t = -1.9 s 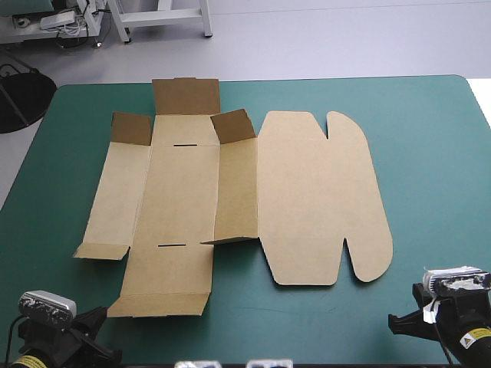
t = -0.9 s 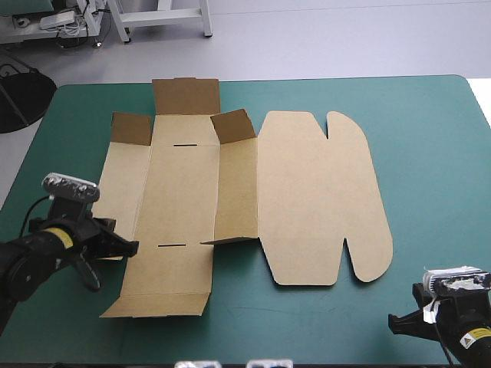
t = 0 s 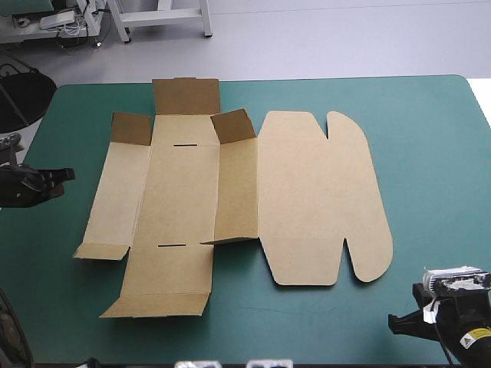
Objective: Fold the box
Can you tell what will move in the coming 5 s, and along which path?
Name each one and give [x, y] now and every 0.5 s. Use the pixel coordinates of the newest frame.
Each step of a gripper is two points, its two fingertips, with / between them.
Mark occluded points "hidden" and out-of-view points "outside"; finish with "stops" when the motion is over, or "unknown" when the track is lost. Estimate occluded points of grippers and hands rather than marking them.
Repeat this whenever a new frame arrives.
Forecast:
brown cardboard box: [236, 198] [236, 198] [236, 198] [237, 197] [239, 197] [241, 196] [237, 200] [242, 206] [258, 211] [276, 215] [290, 225]
left gripper: [61, 186]/[64, 192] [71, 205]/[72, 211] [99, 208]/[77, 222] [126, 202]/[109, 214] [130, 203]/[122, 210] [132, 204]/[127, 209] [134, 184]/[130, 188] [155, 158]/[151, 160] [194, 140]/[191, 137] [236, 125]/[236, 119] [261, 134]/[261, 128]

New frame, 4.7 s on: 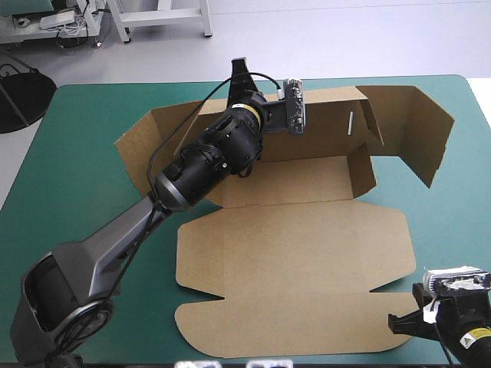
brown cardboard box: [288, 216] [292, 232] [298, 254] [298, 256] [298, 256] [297, 256] [293, 257] [288, 258] stops
left gripper: [254, 127]/[254, 120] [265, 141]/[265, 135] [260, 162]/[260, 156] [267, 165]/[267, 159] stops
right gripper: [414, 287]/[418, 284] [414, 285]/[419, 281] [423, 245]/[428, 240] [425, 175]/[430, 171] [413, 143]/[417, 139] [398, 151]/[401, 147] [397, 175]/[399, 170] [393, 197]/[396, 192] [379, 208]/[380, 202] [376, 214]/[377, 209] [361, 210]/[363, 204]

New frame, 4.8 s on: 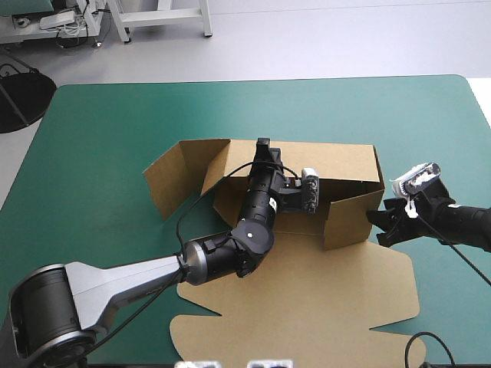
brown cardboard box: [287, 258] [288, 258] [299, 256] [299, 256] [298, 256] [299, 255] [307, 254] [311, 254] stops
left gripper: [269, 163]/[269, 157] [269, 163]/[269, 157] [272, 163]/[272, 156] [273, 171]/[273, 156] [274, 180]/[275, 156] [271, 185]/[276, 151] [277, 193]/[284, 154] [283, 198]/[290, 158] [291, 207]/[301, 165] [299, 196]/[292, 162] [306, 178]/[274, 156]
right gripper: [367, 217]/[368, 212] [356, 202]/[359, 197] [361, 189]/[368, 185] [362, 189]/[372, 184] [363, 189]/[376, 183] [365, 186]/[377, 182] [369, 184]/[378, 181] [371, 183]/[379, 180] stops

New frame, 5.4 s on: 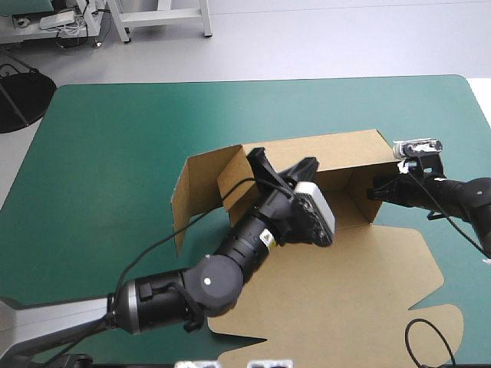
brown cardboard box: [313, 254] [313, 252] [299, 248] [265, 241] [243, 235] [241, 229] [237, 236] [239, 236] [240, 236] [247, 239] [258, 231]
left gripper: [313, 161]/[259, 150] [237, 130]/[182, 110] [159, 117]/[104, 100] [119, 138]/[66, 131] [123, 153]/[73, 145] [123, 153]/[73, 145] [121, 153]/[76, 146] [113, 154]/[85, 149] [105, 153]/[93, 151] [101, 153]/[97, 151] [77, 150]/[72, 148]
right gripper: [374, 182]/[381, 179] [374, 179]/[381, 177] [362, 172]/[369, 171] [332, 168]/[339, 167] [315, 166]/[322, 166] [308, 159]/[316, 159] [297, 160]/[310, 160] [303, 147]/[320, 146] [301, 150]/[321, 149] [299, 164]/[312, 163] [312, 154]/[320, 153]

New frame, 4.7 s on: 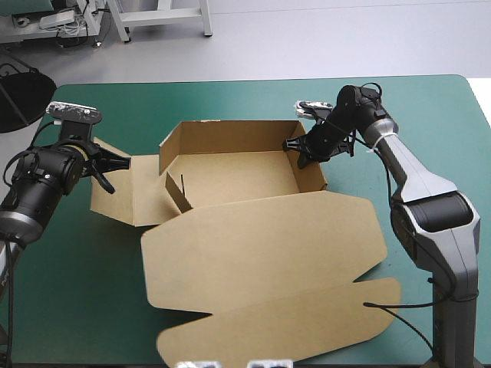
brown cardboard box: [252, 241] [261, 224] [271, 201] [270, 191] [270, 195] [267, 196] [259, 201] [255, 207] [246, 213] [233, 219] [220, 226]
left gripper: [101, 153]/[97, 152] [62, 149]/[58, 147] [85, 133]/[81, 128] [130, 132]/[128, 126] [154, 132]/[152, 126] [164, 132]/[163, 126] [170, 137]/[169, 130] [172, 144]/[171, 136] [167, 150]/[163, 143] [155, 155]/[146, 151] [143, 161]/[128, 158]
right gripper: [301, 166]/[309, 165] [318, 148]/[326, 145] [344, 123]/[351, 121] [352, 110]/[359, 108] [339, 107]/[347, 104] [323, 105]/[331, 103] [303, 109]/[311, 106] [294, 114]/[302, 112] [286, 122]/[293, 120] [277, 131]/[285, 129] [269, 139]/[277, 138]

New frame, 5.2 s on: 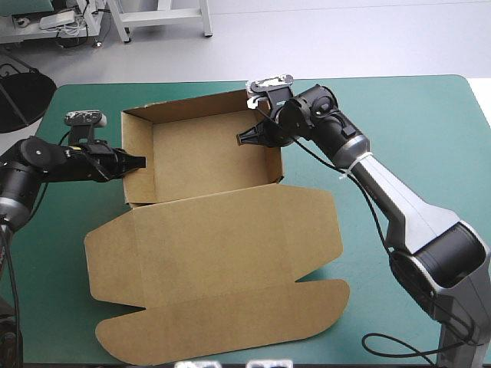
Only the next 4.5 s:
brown cardboard box: [214, 229] [225, 246] [233, 258] [236, 263] [236, 264] [237, 265] [238, 264] [239, 260] stops
left gripper: [138, 163]/[120, 161] [158, 178]/[146, 176] [169, 191]/[162, 189] [174, 196]/[167, 195] [181, 198]/[165, 195] [192, 195]/[165, 191] [195, 179]/[169, 176] [187, 153]/[165, 151] [154, 123]/[136, 116] [128, 178]/[111, 170]
right gripper: [265, 143]/[273, 142] [283, 165]/[291, 163] [292, 183]/[299, 181] [295, 191]/[303, 190] [290, 194]/[305, 191] [283, 195]/[309, 191] [282, 181]/[307, 177] [283, 158]/[307, 153] [291, 143]/[315, 140] [287, 172]/[311, 168]

